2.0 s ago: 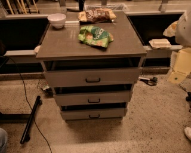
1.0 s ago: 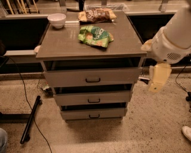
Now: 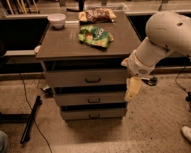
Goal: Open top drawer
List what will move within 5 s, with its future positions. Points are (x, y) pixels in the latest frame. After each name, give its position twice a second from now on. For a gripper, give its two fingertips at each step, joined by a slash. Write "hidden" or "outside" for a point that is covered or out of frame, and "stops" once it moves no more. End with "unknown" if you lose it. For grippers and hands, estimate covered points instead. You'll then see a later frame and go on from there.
robot gripper with yellow fingers: (128, 100)/(121, 64) (123, 98)/(116, 63) (118, 95)/(111, 63) (116, 93)/(109, 62) (119, 92)/(112, 62) (122, 91)/(115, 61) (126, 90)/(120, 61) (127, 89)/(123, 62) (127, 91)/(124, 66) (125, 89)/(124, 71) (125, 84)/(124, 76)

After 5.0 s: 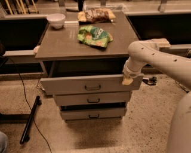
grey drawer with black handle: (92, 76) (93, 79) (93, 79) (93, 78) (93, 76) (93, 76) (93, 76) (93, 77) (93, 80) (93, 84) (93, 85)
robot gripper with yellow fingers: (125, 84)/(124, 76) (126, 88)/(124, 79) (126, 88)/(124, 79) (125, 86)/(124, 78) (125, 90)/(124, 74) (126, 95)/(124, 71) (126, 99)/(123, 72) (127, 101)/(123, 76) (126, 100)/(123, 82) (126, 100)/(124, 90) (126, 101)/(124, 92)

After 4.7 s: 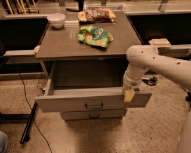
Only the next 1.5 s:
robot gripper with yellow fingers: (127, 101)/(124, 92) (126, 101)/(124, 91) (126, 101)/(124, 91) (129, 109)/(123, 89)

